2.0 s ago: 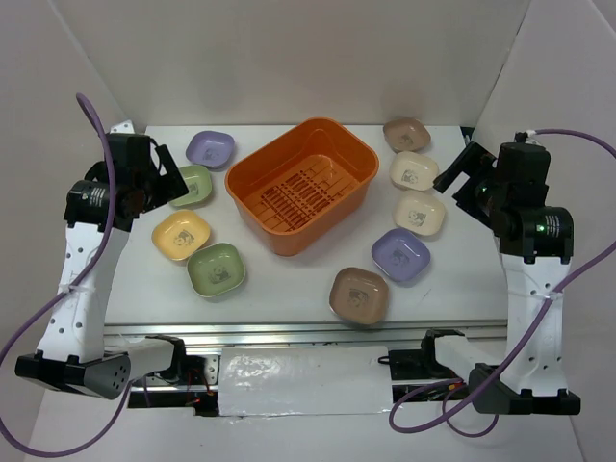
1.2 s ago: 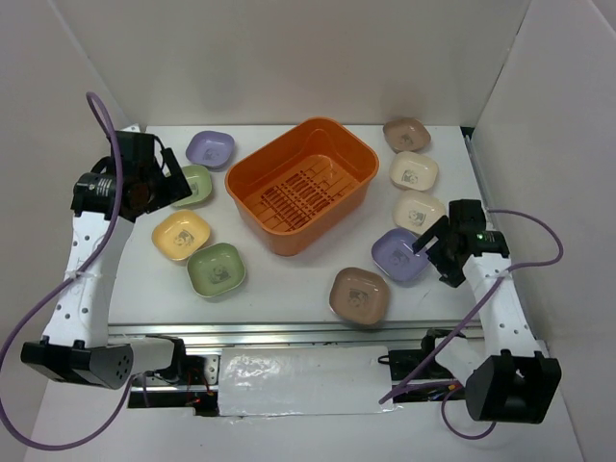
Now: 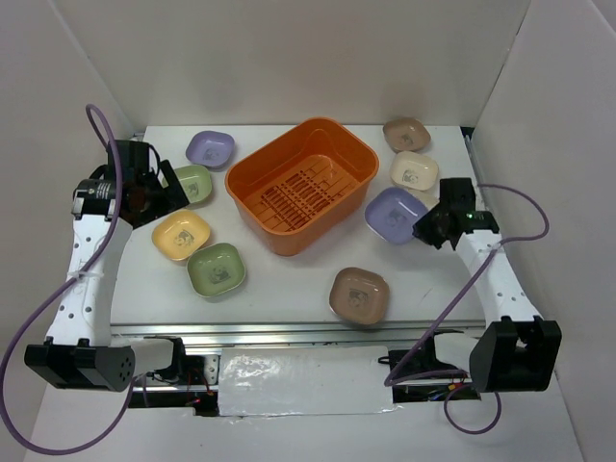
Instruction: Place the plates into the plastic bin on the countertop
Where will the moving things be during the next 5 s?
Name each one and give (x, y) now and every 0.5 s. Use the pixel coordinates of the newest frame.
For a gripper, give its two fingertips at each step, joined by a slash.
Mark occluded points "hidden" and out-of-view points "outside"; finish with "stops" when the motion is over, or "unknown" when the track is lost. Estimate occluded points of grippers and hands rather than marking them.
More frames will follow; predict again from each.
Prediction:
purple plate: (397, 216) (337, 137) (302, 162) (303, 171) (306, 179) (307, 182) (307, 182) (307, 182) (307, 182) (307, 182) hidden
green plate: (217, 269) (217, 269) (217, 269) (217, 269) (217, 269) (206, 244) (189, 205) (261, 135) (311, 150) (305, 174) (306, 181)
robot's left gripper: (148, 219)/(182, 203) (145, 223)/(179, 206) (145, 234)/(178, 216) (154, 261)/(185, 242) (174, 284)/(199, 266) (204, 281)/(204, 281) (179, 239)/(179, 239) (249, 157)/(249, 157) (299, 170)/(299, 170) (286, 195)/(302, 178) (278, 173)/(302, 153)
robot's right gripper: (416, 234)/(416, 234) (358, 155)/(358, 155) (320, 179)/(320, 179) (307, 169)/(325, 190) (291, 90)/(316, 113) (318, 101)/(343, 119) (350, 95)/(373, 117) (378, 125)/(398, 151) (393, 172)/(412, 198) (390, 194)/(410, 219) (366, 259)/(392, 277)

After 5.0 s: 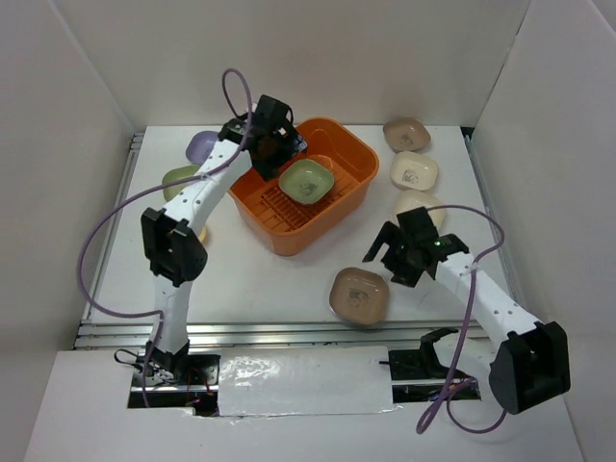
brown plate: (359, 295) (360, 294) (359, 294) (349, 284) (352, 237) (309, 155) (307, 170) (309, 181) stops
yellow plate: (177, 233) (177, 233) (177, 233) (177, 233) (177, 233) (177, 233) (177, 233) (177, 233) (168, 232) (173, 169) (285, 137)
robot's left gripper: (278, 173)/(302, 153) (182, 190)/(210, 169) (172, 224)/(200, 205) (155, 232)/(183, 212) (126, 237)/(152, 211) (136, 247)/(160, 223) (136, 243)/(159, 219) (143, 252)/(164, 230) (159, 244)/(159, 244) (152, 200)/(152, 200) (278, 160)/(278, 160)
robot's right gripper: (366, 259)/(392, 278) (363, 281)/(389, 298) (368, 279)/(395, 297) (373, 297)/(373, 297) (376, 251)/(376, 251) (331, 163)/(331, 163) (320, 166)/(333, 178) (299, 104)/(323, 129) (325, 101)/(349, 121) (374, 89)/(395, 114) (431, 156)/(445, 186)

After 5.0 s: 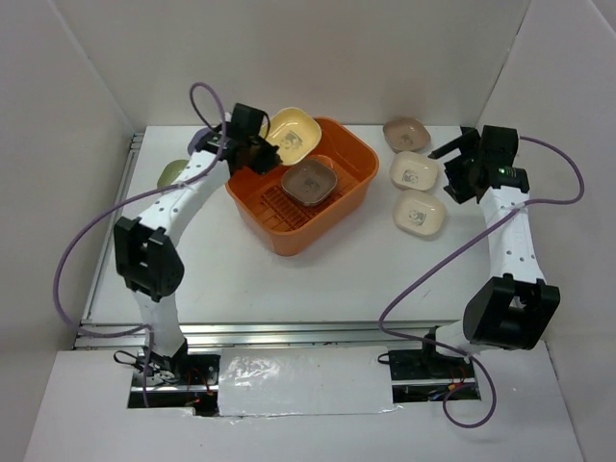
yellow plate: (290, 137) (309, 163) (309, 181) (309, 181) (309, 181) (307, 178) (306, 177) hidden hidden hidden hidden
cream plate: (420, 214) (420, 214) (419, 213) (416, 208) (371, 224) (373, 157) (317, 161) (305, 174) stops
cream plate: (414, 171) (414, 171) (414, 171) (417, 167) (428, 170) hidden (428, 170) (428, 170) hidden (428, 170) (428, 170)
robot's left gripper: (278, 160)/(278, 160) (302, 185)/(302, 185) (289, 176)/(308, 151) (190, 172)/(217, 150) (124, 209)/(150, 184) (127, 211)/(152, 186) (121, 217)/(144, 190) (131, 215)/(153, 190) (161, 223)/(181, 200) (176, 225)/(184, 198) (177, 208)/(182, 185)
robot's right gripper: (431, 156)/(445, 186) (433, 177)/(447, 206) (444, 192)/(460, 219) (432, 219)/(441, 231) (394, 239)/(394, 239) (400, 182)/(400, 182) (327, 172)/(327, 172) (311, 174)/(323, 185) (295, 132)/(323, 151) (300, 162)/(321, 171) (303, 170)/(322, 179)

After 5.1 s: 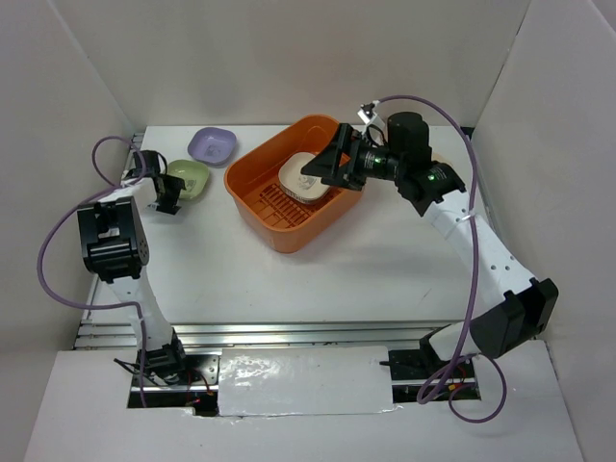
green plate: (185, 180) (151, 195) (242, 116) (301, 151) (307, 175) (307, 175) (307, 175) (307, 175) (307, 175) (307, 175) hidden
cream plate: (428, 170) hidden (428, 170) (428, 170) (428, 170) (428, 170) (425, 162) (418, 133) (383, 121) (318, 143) (310, 167)
robot's left gripper: (178, 207)/(182, 190) (147, 217)/(147, 217) (227, 143)/(227, 143) (287, 172)/(287, 172) (280, 177)/(299, 153) (217, 129)/(244, 104) (148, 191)/(175, 169) (127, 206)/(154, 181) (121, 204)/(146, 178) (124, 199)/(148, 173) (130, 202)/(154, 177)
robot's right gripper: (303, 169)/(322, 179) (313, 156)/(331, 168) (383, 143)/(401, 166) (419, 154)/(435, 181) (427, 162)/(442, 188) (443, 164)/(460, 187) (437, 186)/(448, 199) (439, 192)/(439, 192) (391, 131)/(391, 131) (324, 168)/(324, 168) (312, 158)/(333, 180)

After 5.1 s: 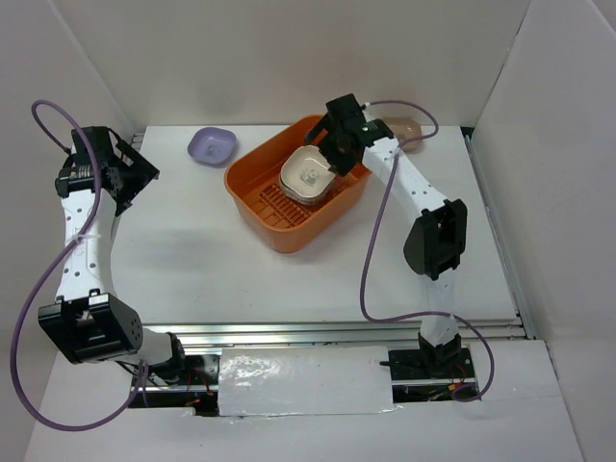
brown plate: (400, 135) (400, 135) (400, 135) (401, 134) (394, 123) (372, 89) (341, 91) (310, 148) (308, 168) (306, 174) (306, 174)
robot's left gripper: (130, 202)/(154, 176) (131, 205)/(154, 179) (136, 207)/(160, 183) (130, 212)/(156, 188) (127, 216)/(154, 192) (127, 213)/(153, 190) (127, 203)/(152, 180) (137, 211)/(161, 189) (142, 212)/(166, 190) (176, 205)/(186, 180) (207, 178)/(210, 153)
robot's right gripper: (307, 145)/(330, 167) (439, 89)/(455, 120) (412, 147)/(423, 171) (411, 139)/(416, 159) (409, 155)/(409, 155) (428, 126)/(428, 126) (350, 106)/(350, 106) (337, 147)/(337, 147) (315, 149)/(341, 157) (325, 122)/(343, 127) (323, 170)/(337, 174)

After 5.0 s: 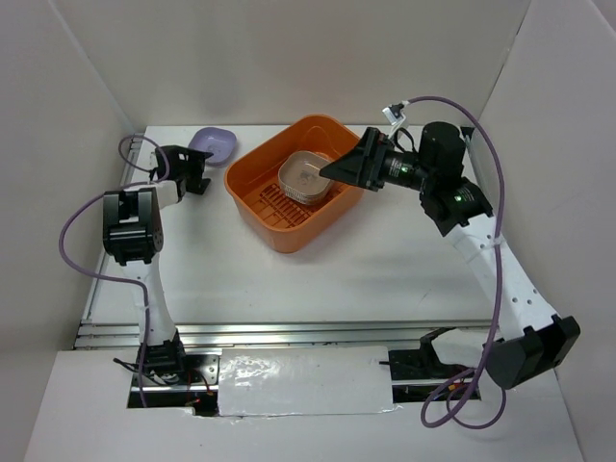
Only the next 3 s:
purple plate: (212, 145) (212, 144) (192, 133) (226, 124) (286, 132) (295, 149) (304, 167)
robot's left gripper: (207, 179)/(210, 155) (203, 170)/(206, 154) (191, 177)/(191, 177) (208, 104)/(208, 104) (293, 165)/(293, 165) (288, 184)/(304, 158) (193, 146)/(223, 122)
robot's right gripper: (321, 170)/(335, 175) (331, 167)/(345, 172) (331, 168)/(345, 175) (337, 163)/(355, 175) (359, 162)/(377, 178) (360, 163)/(378, 178) (390, 137)/(422, 150)

